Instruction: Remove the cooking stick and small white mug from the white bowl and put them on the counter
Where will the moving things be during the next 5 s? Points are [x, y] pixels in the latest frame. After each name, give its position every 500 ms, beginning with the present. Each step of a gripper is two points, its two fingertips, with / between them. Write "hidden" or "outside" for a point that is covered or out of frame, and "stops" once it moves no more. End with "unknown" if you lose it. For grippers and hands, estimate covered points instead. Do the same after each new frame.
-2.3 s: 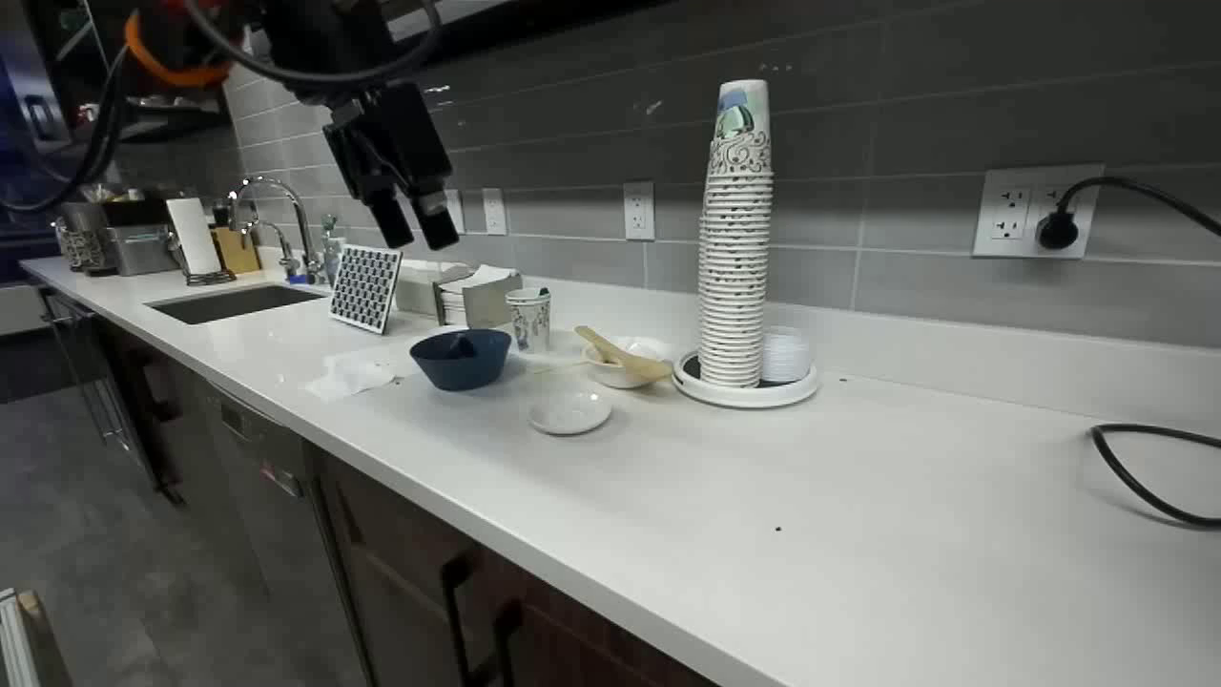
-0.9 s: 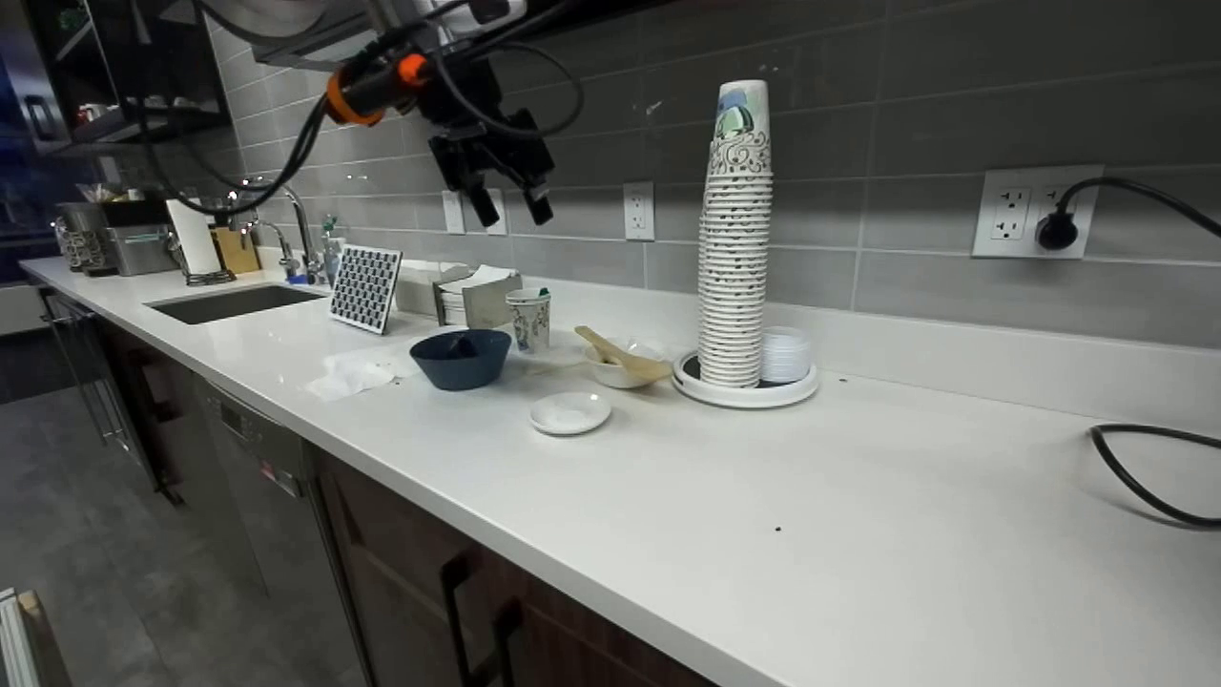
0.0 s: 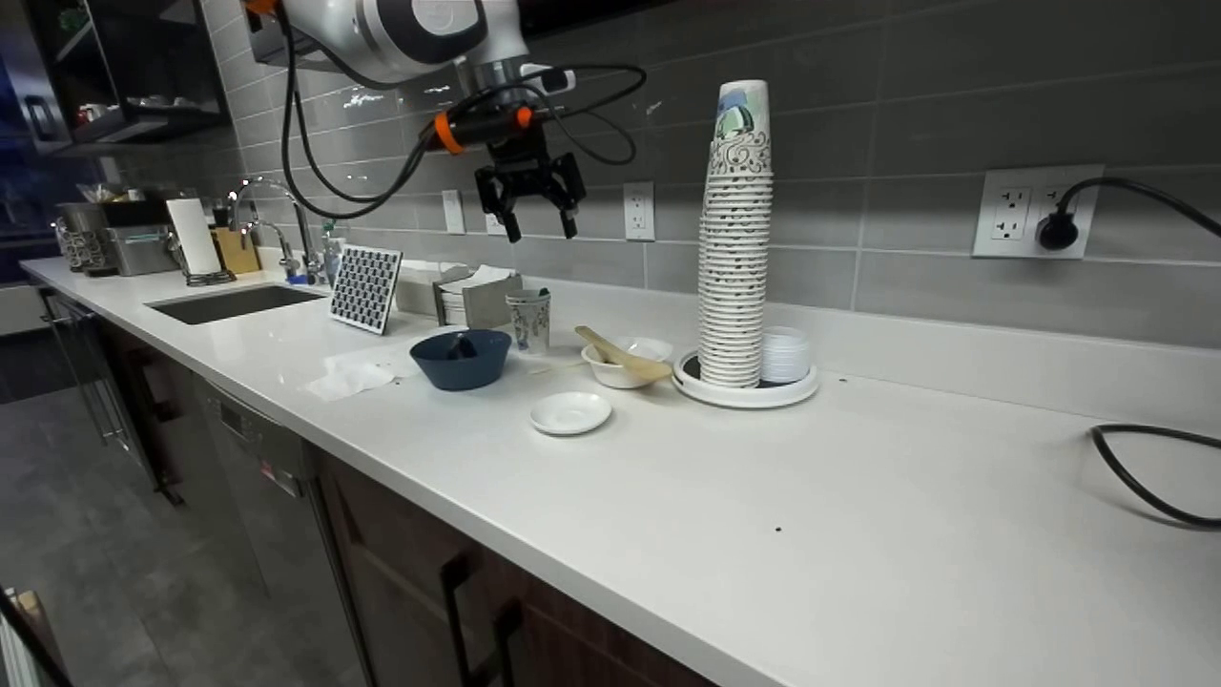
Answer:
gripper: [571, 236]/[520, 241] [582, 258]/[537, 259] [594, 276]/[556, 273] [607, 294]/[569, 290] [614, 300]/[573, 300] [630, 312]/[585, 316] [637, 324]/[592, 329] [653, 326]/[608, 330] [643, 338]/[600, 341] [632, 343]/[596, 344] [619, 353]/[604, 353]

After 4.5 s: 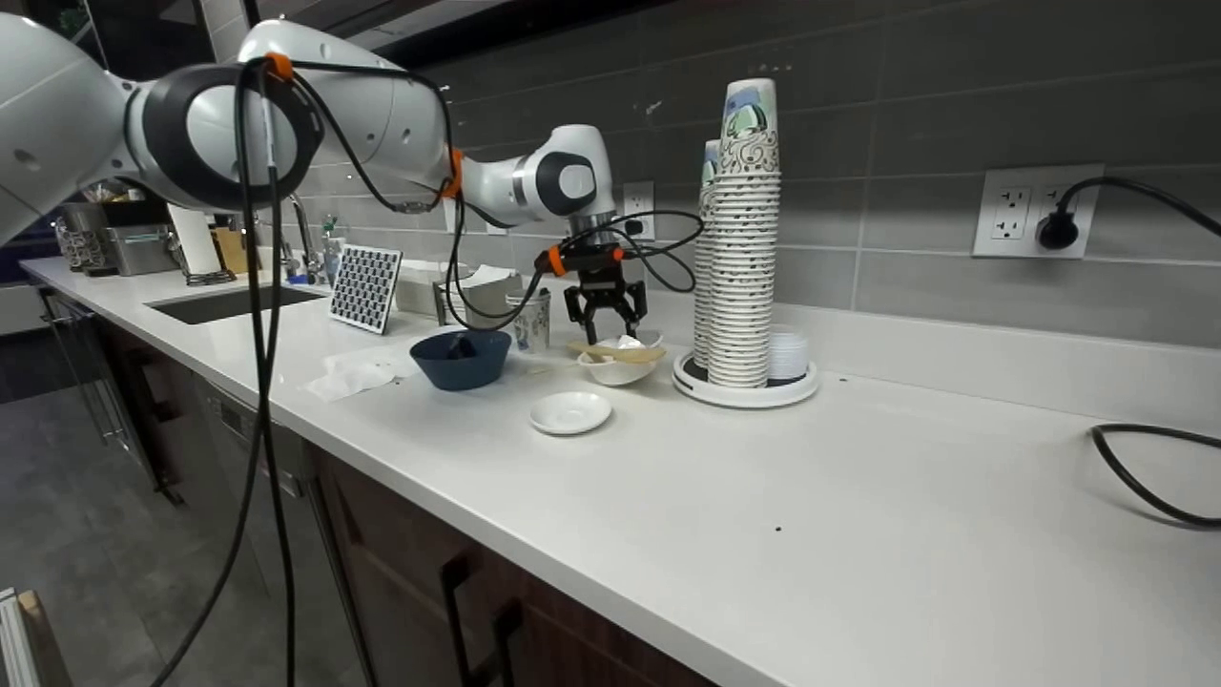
wooden cooking spoon: [618, 353] [613, 358] [610, 366] [610, 366] [610, 366] [610, 366] [607, 366] [602, 366] [592, 377] [578, 394] [565, 410]
small white mug: [628, 351] [626, 353] [639, 370] [639, 370] [639, 370] [639, 370] [635, 368] [629, 365] [617, 350] [602, 328] [586, 306]
gripper: [632, 343]/[595, 344] [620, 352]/[604, 352] [627, 344]/[602, 343] [644, 328]/[609, 325] [649, 333]/[623, 327] [650, 349]/[631, 344] [645, 370]/[636, 366] [641, 377]/[640, 376] [649, 349]/[648, 349] [634, 328]/[632, 327] [604, 312]/[602, 311]

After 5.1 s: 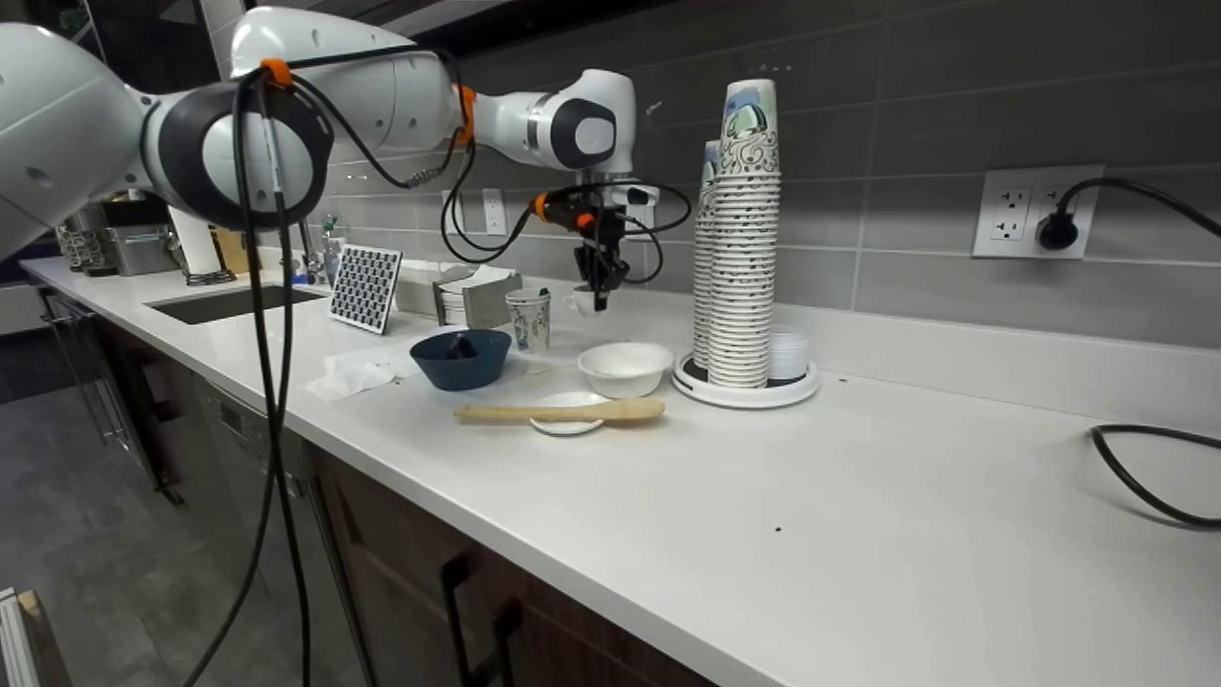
small white mug: [584, 303] [572, 325] [566, 335] [571, 334] [583, 338] [593, 342] [599, 343] stops
gripper: [601, 311]/[598, 309] [585, 329]/[582, 327] [582, 342]/[579, 340] [589, 337]/[586, 336] [601, 343]/[598, 341] [613, 343]/[611, 342] [614, 351]/[612, 349] [618, 353]/[610, 342] [626, 317]/[602, 301] [624, 286]/[587, 273] [624, 284]/[586, 271]

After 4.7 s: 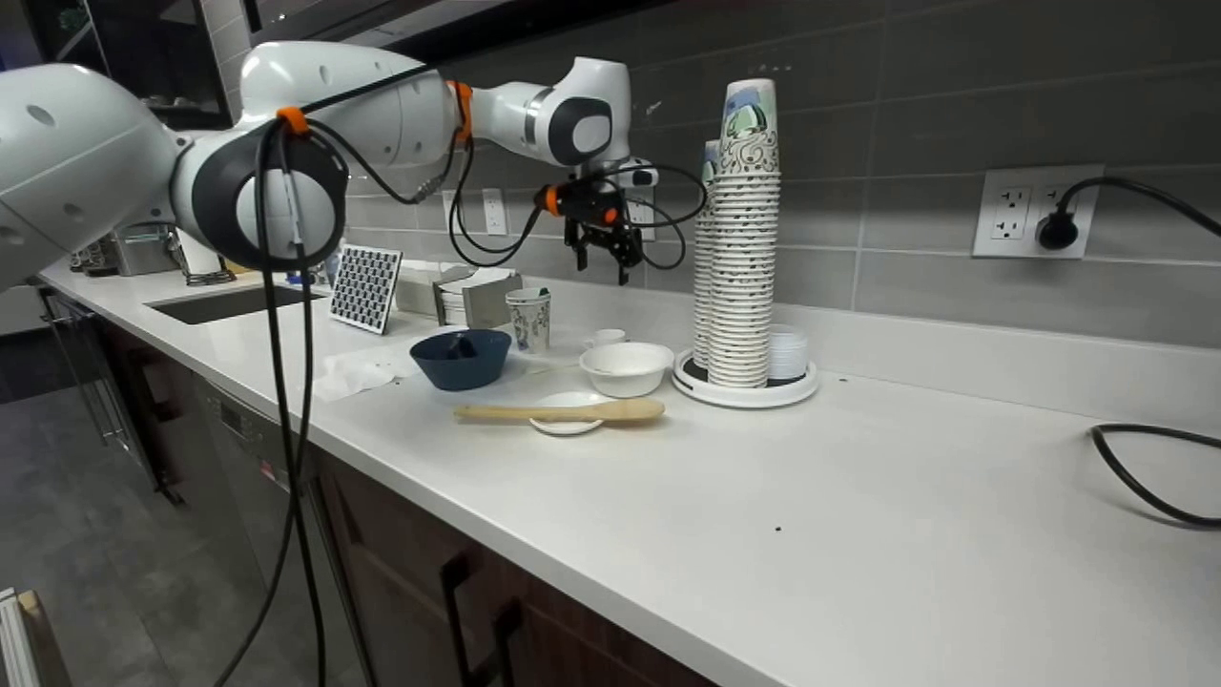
gripper: [623, 284]/[585, 271] [618, 281]/[581, 268] [591, 273]/[556, 257] [572, 280]/[549, 260] [577, 281]/[554, 262] [581, 293]/[561, 273] [578, 281]/[563, 256] [578, 283]/[562, 257] [599, 295]/[585, 272] [608, 308]/[597, 281] [604, 311]/[597, 281]

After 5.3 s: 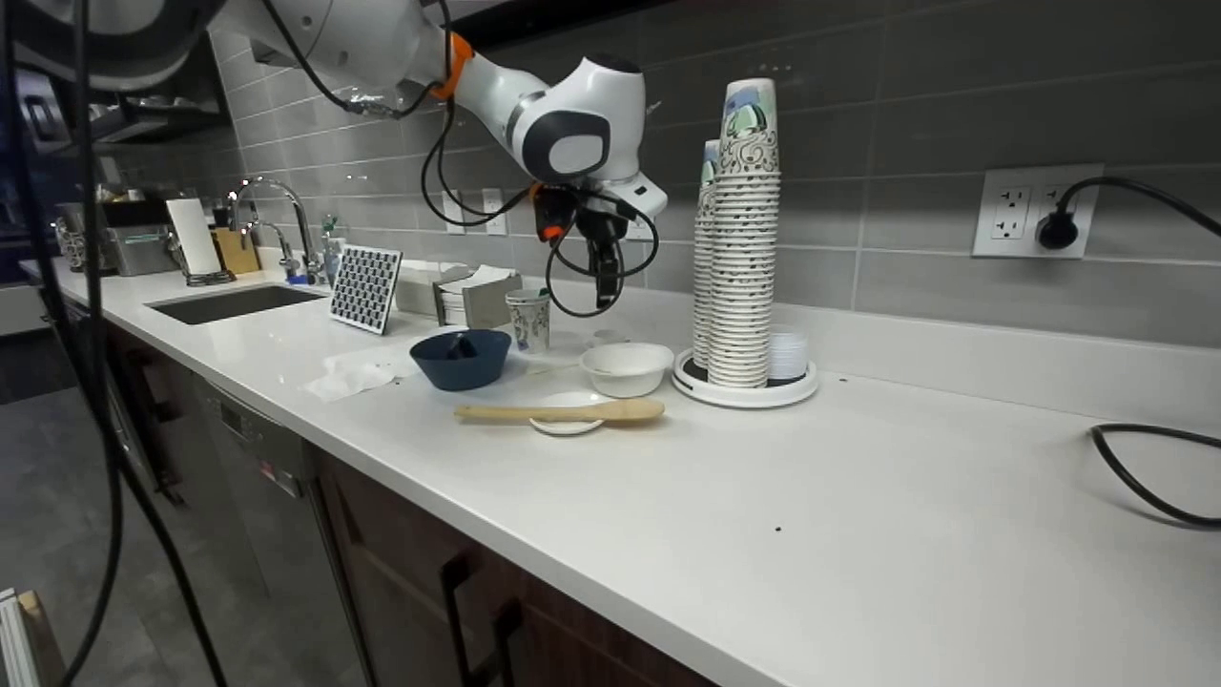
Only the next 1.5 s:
gripper: [603, 308]/[596, 276] [611, 291]/[600, 254] [568, 275]/[556, 231] unknown

